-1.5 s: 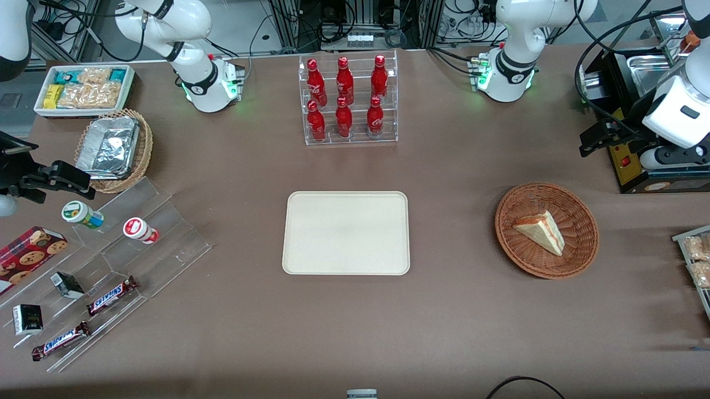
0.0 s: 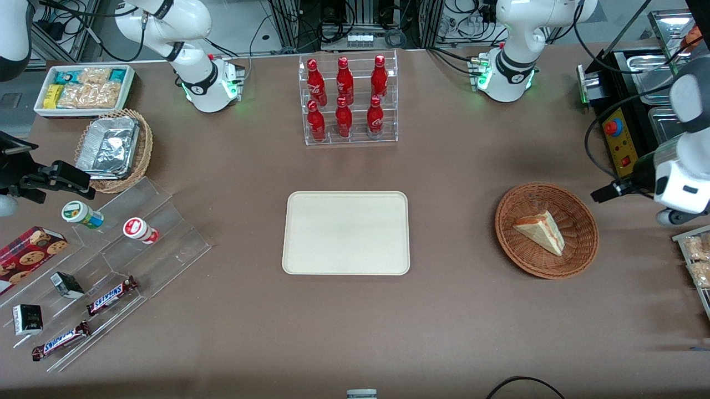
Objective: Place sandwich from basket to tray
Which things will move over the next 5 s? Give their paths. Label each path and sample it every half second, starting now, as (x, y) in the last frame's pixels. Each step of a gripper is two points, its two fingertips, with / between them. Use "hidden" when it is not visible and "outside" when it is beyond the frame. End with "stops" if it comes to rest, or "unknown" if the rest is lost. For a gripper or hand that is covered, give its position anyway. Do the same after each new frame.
triangular sandwich: (541, 232) (541, 232) (541, 232) (541, 232) (541, 232) (541, 232) (515, 230) (481, 230) (441, 232) (401, 233) (389, 233)
gripper: (596, 196)/(629, 181) (582, 213)/(604, 192) (560, 233)/(572, 208) (557, 243)/(567, 217) (536, 244)/(547, 219) (534, 239)/(541, 225) (527, 231)/(536, 222) (456, 223)/(469, 218) (401, 226)/(412, 224) (387, 225)/(398, 224) (386, 226)/(397, 225)

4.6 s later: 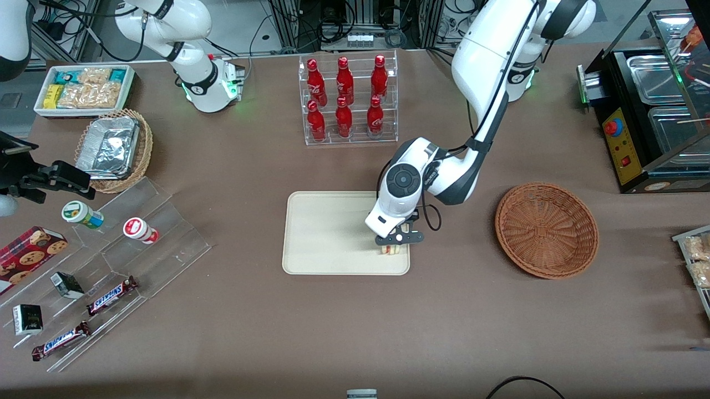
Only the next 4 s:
gripper: (386, 225)/(397, 224) (385, 227)/(397, 225) (382, 227)/(395, 226) (377, 228)/(399, 226) (397, 233)/(429, 226) (483, 222)/(518, 211) (549, 182)/(590, 174) (574, 159)/(619, 154) (569, 158)/(613, 154)

